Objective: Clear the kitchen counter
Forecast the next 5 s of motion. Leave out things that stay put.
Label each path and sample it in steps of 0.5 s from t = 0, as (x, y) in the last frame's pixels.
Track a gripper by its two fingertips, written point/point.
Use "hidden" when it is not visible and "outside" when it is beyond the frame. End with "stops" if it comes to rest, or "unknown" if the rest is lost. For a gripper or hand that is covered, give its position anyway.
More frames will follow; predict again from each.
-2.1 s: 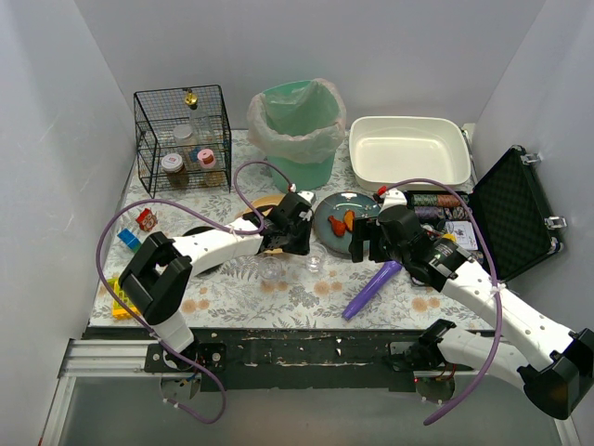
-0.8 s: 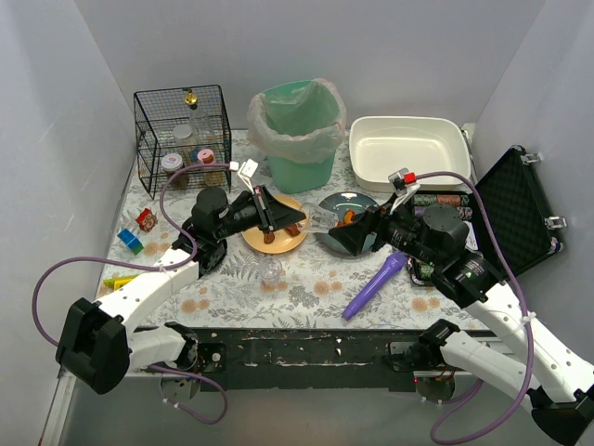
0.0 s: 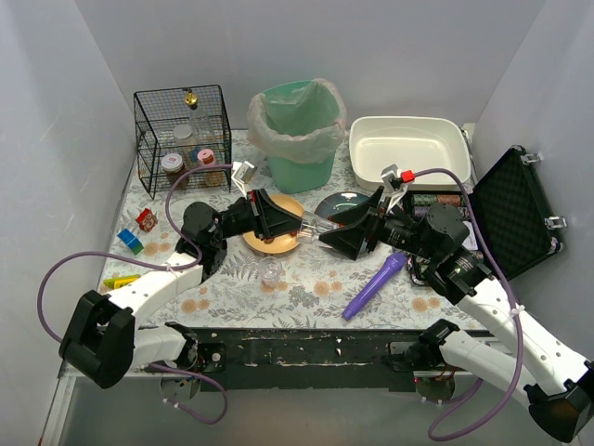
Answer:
clear drinking glass: (316, 229) (321, 223) (350, 192) (383, 142) (396, 141) (387, 151) (379, 159) (375, 164) (372, 165) stops
robot's left gripper: (308, 222)/(308, 222) (308, 221)/(308, 221) (290, 216)/(295, 217) (249, 212)/(273, 209) (229, 223)/(257, 221) stops
robot's right gripper: (319, 234)/(330, 217) (318, 232)/(322, 223) (350, 196)/(364, 194) (388, 154)/(406, 157) (385, 140)/(401, 141) (379, 148)/(394, 147) (370, 163)/(384, 161) (366, 170)/(380, 167) (365, 170)/(379, 167) (359, 169)/(378, 165) (365, 152)/(386, 149)

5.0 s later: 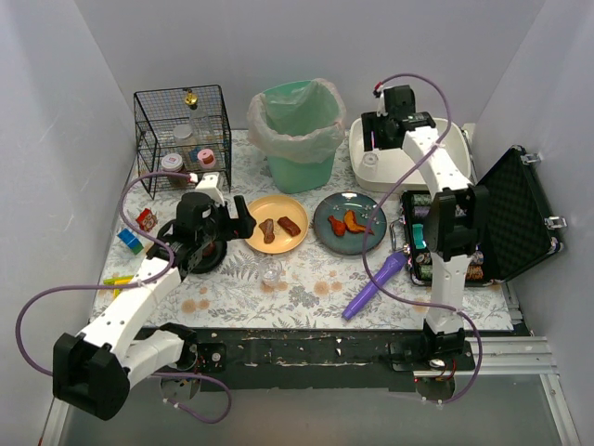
clear drinking glass: (270, 270) (270, 270) (270, 270) (270, 270) (272, 270) (290, 237) (301, 208) (303, 198) (303, 198) (335, 165) (371, 133)
robot's left gripper: (225, 222)/(255, 221) (241, 246)/(264, 244) (250, 269)/(273, 267) (251, 271)/(266, 269) (260, 269)/(262, 269) (275, 242)/(277, 242) (296, 211)/(297, 211) (296, 196)/(296, 196) (296, 196)/(296, 196) (293, 200)/(297, 203) (286, 226)/(298, 221)
robot's right gripper: (366, 148)/(388, 145) (369, 150)/(393, 150) (366, 161)/(389, 161) (364, 168)/(386, 168) (364, 173)/(385, 173) (347, 180)/(362, 181) (325, 187)/(332, 187) (320, 180)/(323, 184) (312, 179)/(311, 182) (315, 174)/(318, 176) (384, 110)/(399, 117)

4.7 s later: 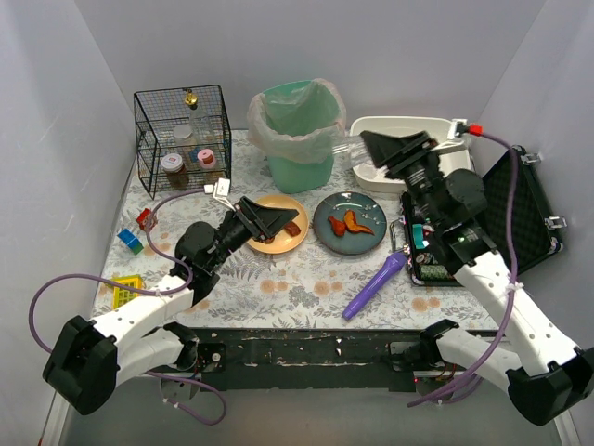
clear drinking glass: (351, 149) (373, 131) hidden hidden hidden (374, 134) (366, 143) stops
robot's left gripper: (289, 212)/(297, 210) (283, 227)/(300, 222) (266, 222)/(289, 221) (262, 228)/(287, 227) (261, 228)/(286, 228) (260, 230)/(285, 230) (260, 230)/(286, 230) (260, 230)/(286, 230) (260, 231)/(286, 230) (257, 234)/(284, 234) (256, 234)/(284, 233)
robot's right gripper: (363, 132)/(372, 136) (377, 120)/(394, 125) (375, 99)/(392, 100) (378, 102)/(393, 103) (375, 113)/(389, 113) (366, 120)/(380, 121) (361, 133)/(374, 133) (356, 135)/(376, 134) (357, 125)/(379, 126) (384, 134)/(406, 143) (384, 180)/(405, 188)

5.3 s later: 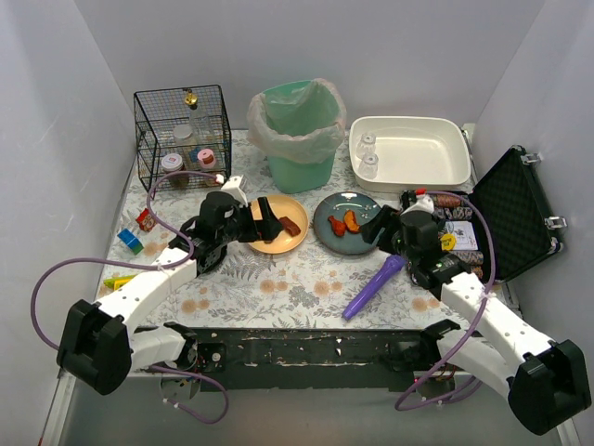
orange plate: (275, 224) (275, 224) (275, 224) (275, 224) (275, 224) (272, 223) (269, 221) (274, 227) (282, 227) (288, 222) (291, 226)
brown steak piece: (267, 230) (267, 230) (267, 230) (267, 230) (267, 230) (264, 236) (261, 238) (270, 244) (278, 245) (284, 242) (287, 245)
reddish-brown rib piece: (289, 226) (289, 226) (289, 226) (289, 226) (289, 226) (285, 226) (283, 223) (290, 228) (299, 229) (304, 225) (307, 229)
robot's left gripper: (255, 226)/(283, 225) (254, 221)/(280, 219) (256, 221)/(282, 220) (255, 221)/(281, 220) (251, 220)/(277, 218) (249, 219)/(275, 216) (241, 217)/(268, 213) (234, 217)/(262, 211) (239, 218)/(265, 214) (256, 220)/(264, 219) (262, 223)/(264, 223)
robot's right gripper: (361, 227)/(380, 235) (356, 241)/(365, 250) (358, 245)/(366, 257) (328, 241)/(338, 252) (293, 240)/(303, 250) (294, 242)/(295, 244) (293, 242)/(293, 242) (303, 248)/(303, 248) (310, 244)/(310, 244) (316, 241)/(316, 241) (318, 243)/(320, 244)

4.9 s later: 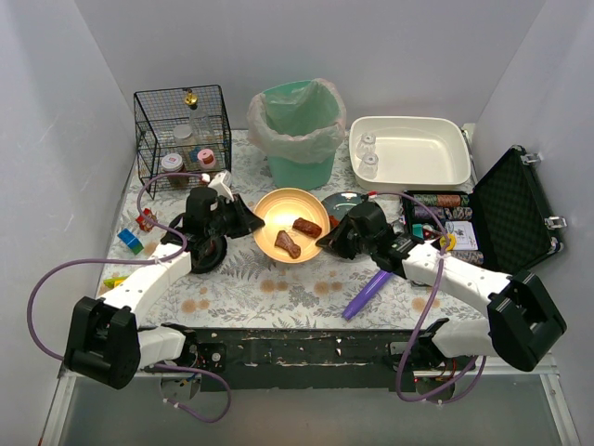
orange plate: (291, 225) (292, 234) (296, 242) (300, 252) (302, 260) (307, 266) (312, 265) (317, 264) (319, 245) (325, 168) (329, 106)
brown steak piece: (287, 244) (288, 252) (290, 261) (291, 270) (292, 277) (296, 282) (300, 281) (304, 280) (304, 260) (307, 180) (311, 113)
reddish-brown rib piece: (307, 228) (309, 237) (312, 247) (316, 259) (318, 268) (324, 275) (328, 275) (332, 274) (332, 257) (334, 185) (331, 123)
robot's left gripper: (261, 223)/(263, 222) (264, 230)/(266, 229) (268, 235)/(271, 235) (275, 243)/(277, 242) (277, 248)/(278, 247) (283, 251)/(285, 251) (292, 246)/(294, 247) (294, 246)/(298, 247) (268, 230)/(290, 232) (242, 210)/(268, 211) (241, 224)/(267, 223)
robot's right gripper: (319, 243)/(319, 243) (317, 246)/(324, 250) (335, 237)/(349, 242) (340, 239)/(352, 240) (340, 229)/(357, 230) (331, 237)/(343, 236) (328, 246)/(333, 246) (328, 246)/(330, 247) (332, 231)/(334, 232) (345, 172)/(347, 174) (352, 104)/(353, 108)

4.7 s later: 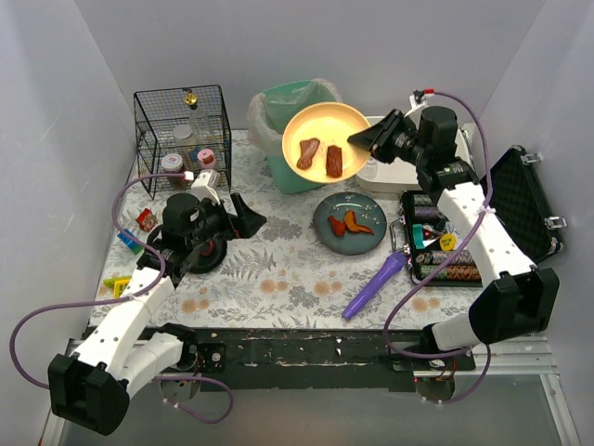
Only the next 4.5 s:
orange plate: (327, 142) (331, 88) (315, 79) (307, 85) (302, 75) (335, 65) (432, 64) (429, 108) (430, 140) (425, 149)
brown steak piece: (307, 153) (312, 94) (298, 89) (288, 104) hidden hidden hidden hidden hidden hidden
reddish-brown rib piece: (334, 161) (329, 105) (313, 97) (302, 108) (296, 117) hidden hidden hidden hidden hidden
robot's right gripper: (349, 138)/(352, 141) (352, 94)/(354, 98) (336, 76)/(339, 78) (326, 79)/(331, 79) (318, 70)/(322, 69) (337, 62)/(342, 61) (456, 73)/(459, 76) (448, 117)/(450, 121) (448, 152)/(450, 155) (441, 158)/(443, 161)

